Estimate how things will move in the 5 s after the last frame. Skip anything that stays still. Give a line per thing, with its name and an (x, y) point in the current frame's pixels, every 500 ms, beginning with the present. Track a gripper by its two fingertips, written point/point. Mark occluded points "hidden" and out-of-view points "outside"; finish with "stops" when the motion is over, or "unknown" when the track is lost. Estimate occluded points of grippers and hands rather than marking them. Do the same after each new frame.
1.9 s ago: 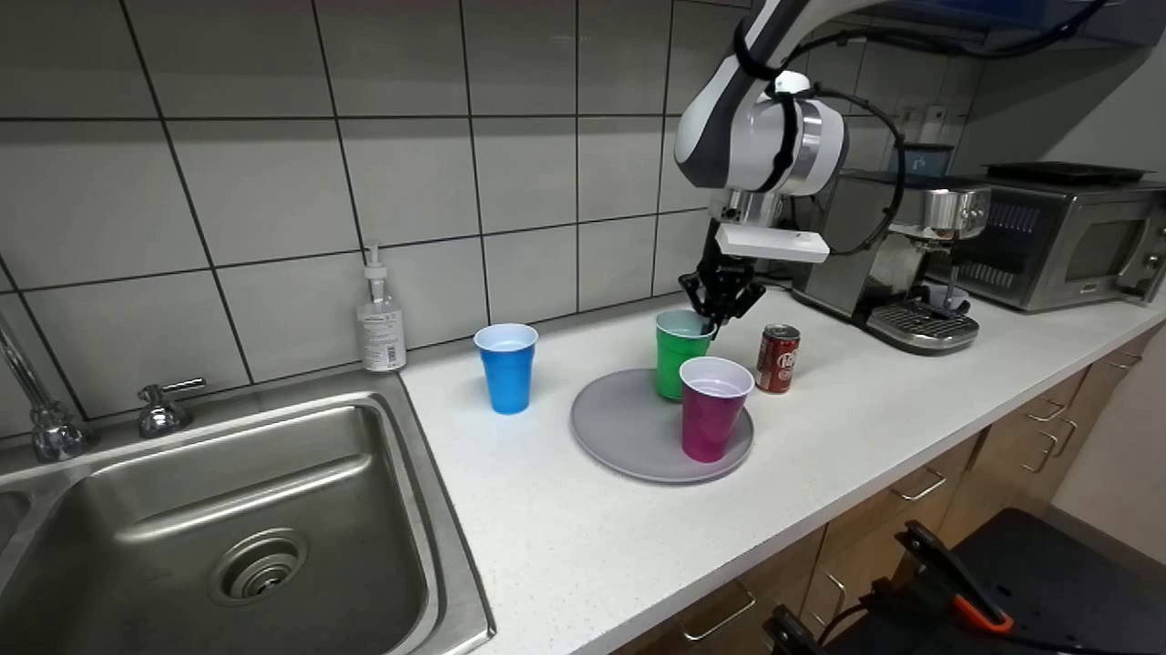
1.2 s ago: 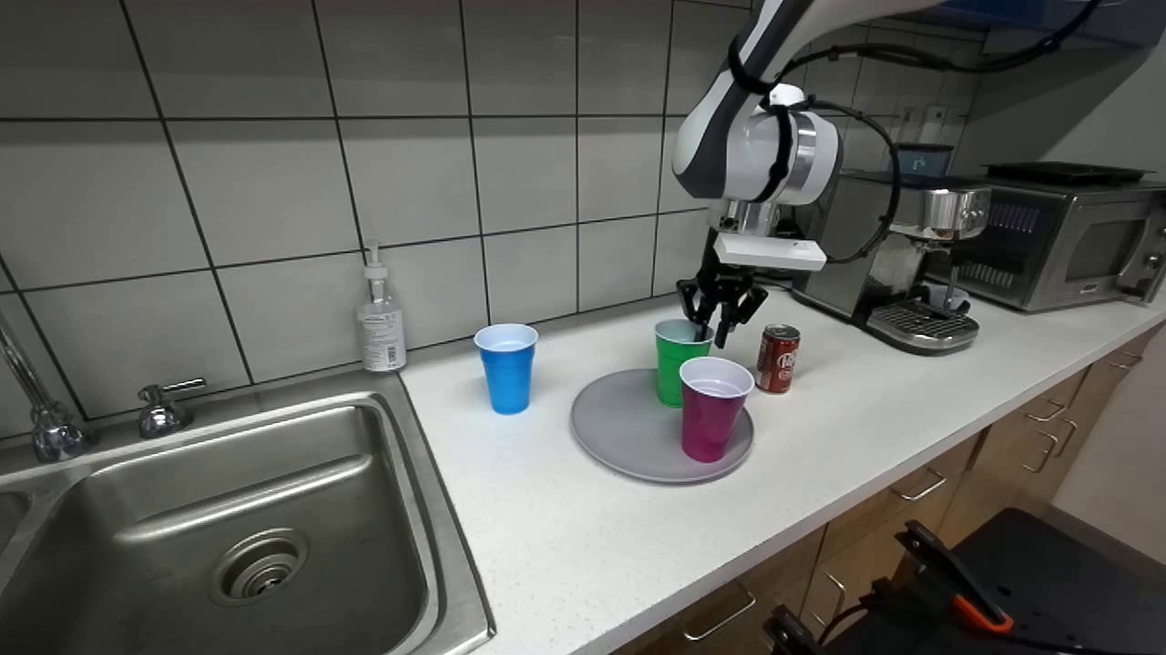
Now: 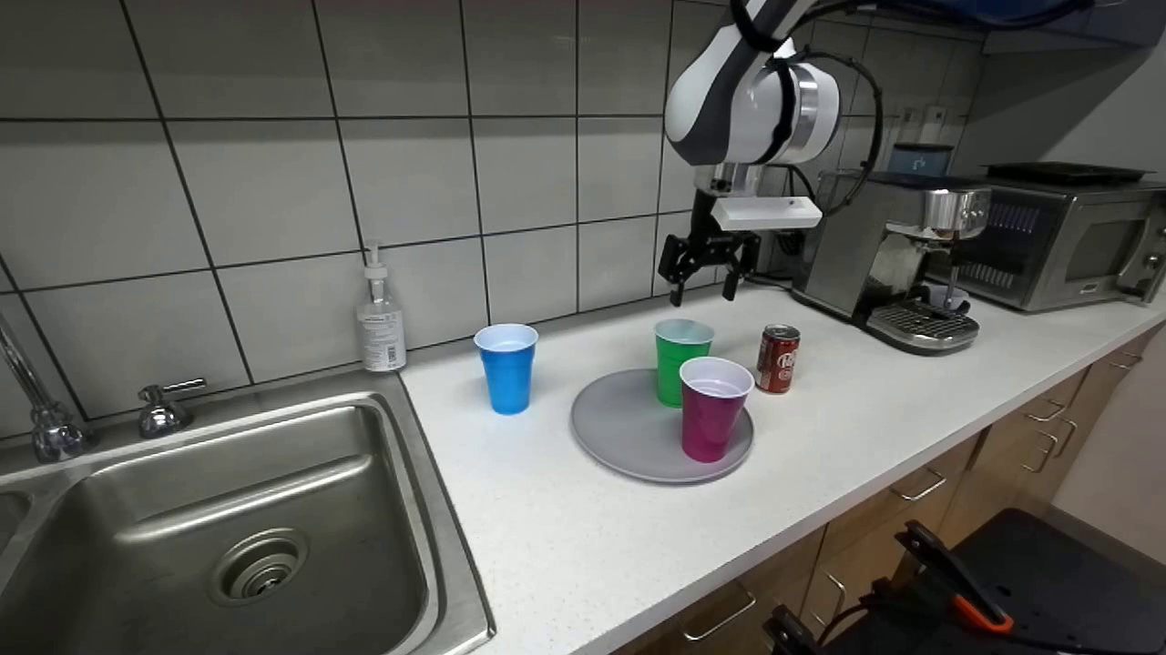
gripper: (725, 298)/(678, 305) (700, 290)/(655, 303) (666, 288)/(621, 302) (632, 284)/(585, 297) (605, 288)/(556, 301) (591, 292)/(541, 303) (575, 297)/(524, 308) (562, 309)/(511, 320) (561, 324)/(509, 335) (560, 333)/(509, 344) (551, 340)/(515, 348)

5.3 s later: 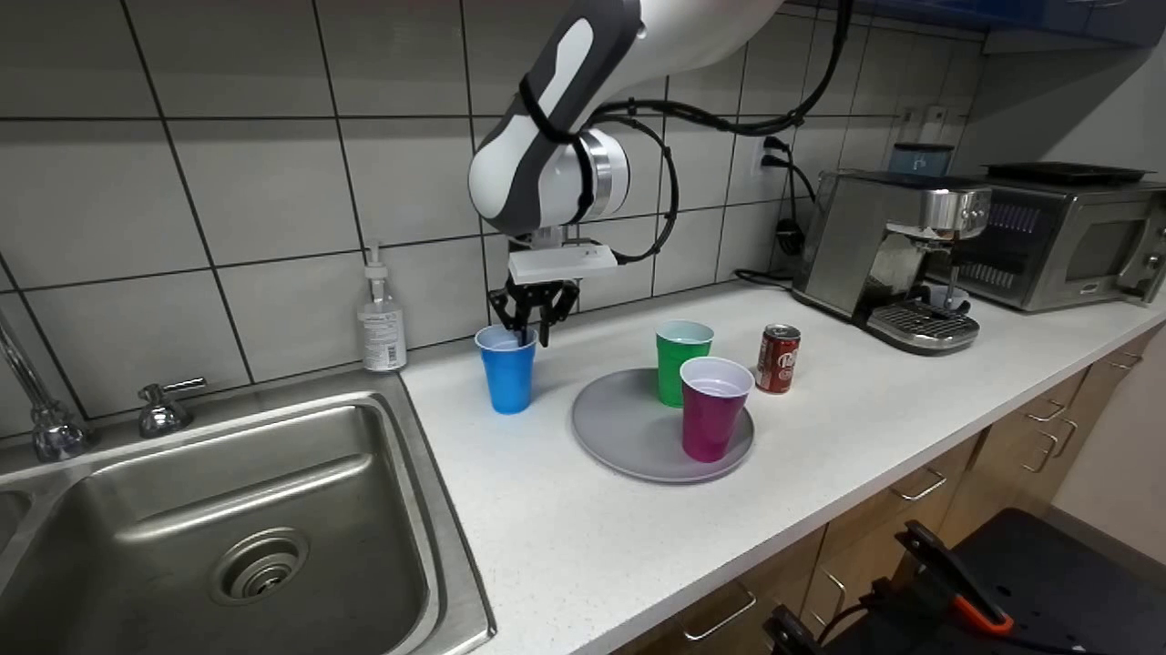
blue plastic cup: (507, 368) (505, 366) (505, 366) (517, 369) (527, 369) (537, 365) (559, 362) (584, 369) (601, 378) (605, 385) (608, 386)
gripper: (543, 343)/(523, 348) (530, 344)/(528, 344) (531, 345)/(529, 345) (544, 349)/(542, 350) (552, 345)/(550, 346) (561, 341)/(559, 341) (585, 339)/(582, 339) (610, 345)/(607, 345) (628, 355)/(626, 356) (630, 362)/(628, 362) (643, 360)/(621, 364)

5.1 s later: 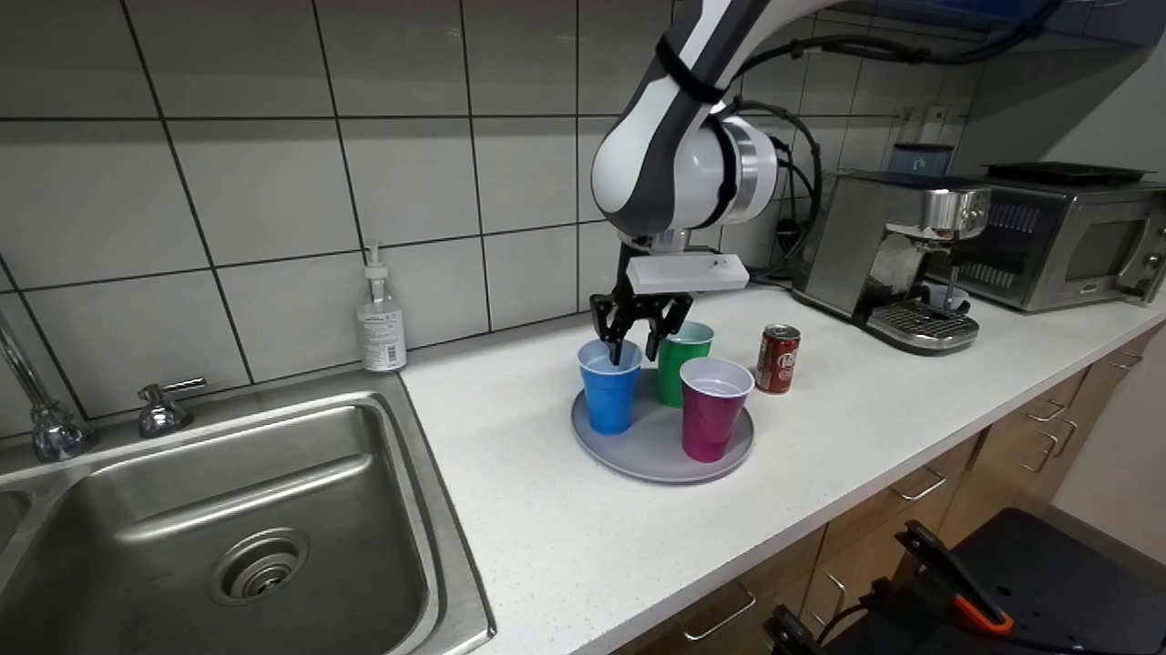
gripper: (647, 357)/(616, 362) (658, 337)/(604, 345) (661, 328)/(606, 336) (662, 329)/(608, 337) (662, 329)/(608, 337) (663, 330)/(609, 339) (671, 331)/(617, 343) (691, 344)/(637, 358) (712, 345)/(655, 361) (738, 357)/(679, 373) (742, 353)/(682, 369)

